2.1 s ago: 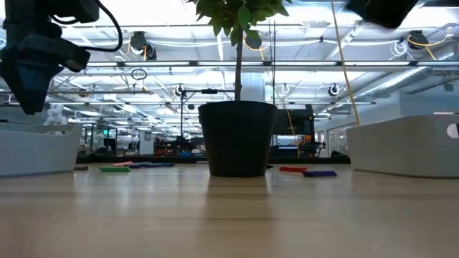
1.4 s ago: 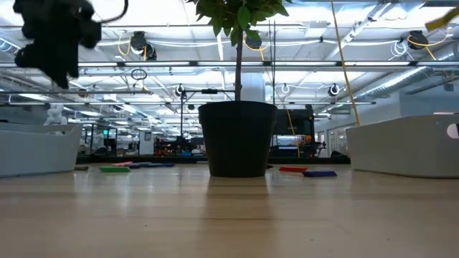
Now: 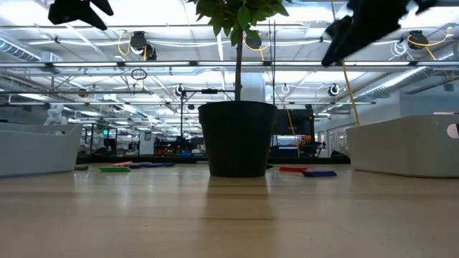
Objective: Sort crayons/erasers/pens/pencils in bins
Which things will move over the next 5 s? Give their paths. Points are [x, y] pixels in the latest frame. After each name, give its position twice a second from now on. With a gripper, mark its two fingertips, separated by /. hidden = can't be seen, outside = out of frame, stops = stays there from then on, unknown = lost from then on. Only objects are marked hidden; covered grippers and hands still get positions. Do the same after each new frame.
purple crayon: [319, 173] [319, 173] [319, 173] [320, 173] [346, 139] [373, 10] hidden hidden hidden hidden hidden
plant in black pot: [238, 100] [238, 100] [238, 100] [238, 100] [238, 100] [238, 100] [238, 100] [238, 100] [238, 100] [237, 100] [247, 102]
robot's left gripper: [107, 30]/[113, 16] [107, 30]/[113, 16] [107, 30]/[113, 16] [107, 30]/[113, 16] [105, 28]/[108, 13] [106, 23]/[100, 11] stops
robot's right gripper: [332, 60]/[325, 65] [328, 151]/[308, 150] [327, 176]/[308, 174] [337, 188]/[327, 187] [336, 152]/[330, 152] [410, 7]/[397, 17] outside outside outside/[444, 24] [323, 110]/[319, 116] [310, 141]/[303, 142]

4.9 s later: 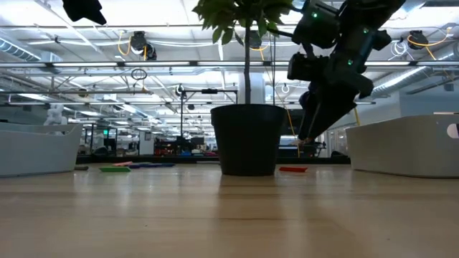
red crayon: [293, 169] [293, 169] [293, 169] [297, 169] [308, 170] [339, 105] hidden hidden hidden hidden hidden
robot's right gripper: [311, 138]/[303, 140] [313, 147]/[308, 146] [291, 166]/[293, 165] [299, 184]/[300, 183] [308, 175]/[308, 175] [331, 103]/[327, 108] outside outside outside [340, 50]/[335, 59] [279, 117]/[281, 122]

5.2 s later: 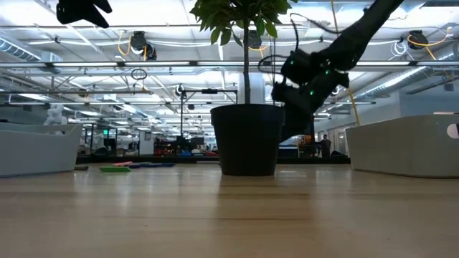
robot's left gripper: [109, 27]/[111, 13] [142, 18]/[144, 3] outside [133, 17]/[141, 8] [131, 10]/outside outside outside outside outside outside outside
robot's right gripper: [273, 140]/[276, 144] [268, 166]/[268, 166] [265, 172]/[266, 172] [267, 173]/[267, 173] [265, 121]/[266, 122] [277, 24]/[278, 25] outside outside outside outside outside

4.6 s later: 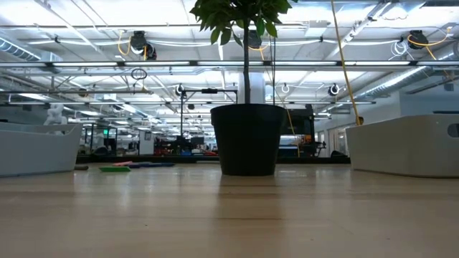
robot's left gripper: outside outside outside [58, 22]/[60, 20] outside outside [28, 101]/[44, 101] [106, 121]/[113, 119] [94, 154]/[93, 156] [80, 167]/[73, 171] [85, 172]/[85, 172]

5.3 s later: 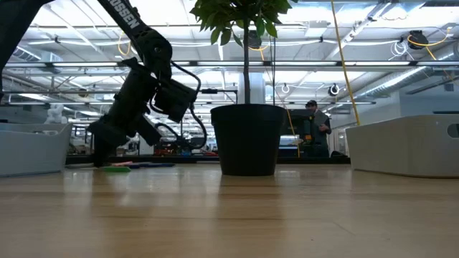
gray pen: [87, 166] [96, 136] [123, 75] [173, 4] hidden hidden hidden hidden hidden hidden hidden
robot's left gripper: [96, 166]/[95, 167] [100, 137]/[99, 138] [131, 72]/[131, 72] outside outside outside outside outside outside outside outside

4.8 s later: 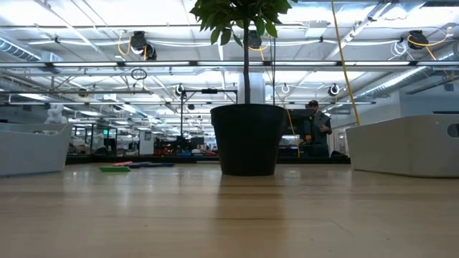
robot's left gripper: outside outside outside outside outside outside outside outside [112, 29]/[124, 9] [179, 93]/[192, 85] [218, 138]/[231, 132]

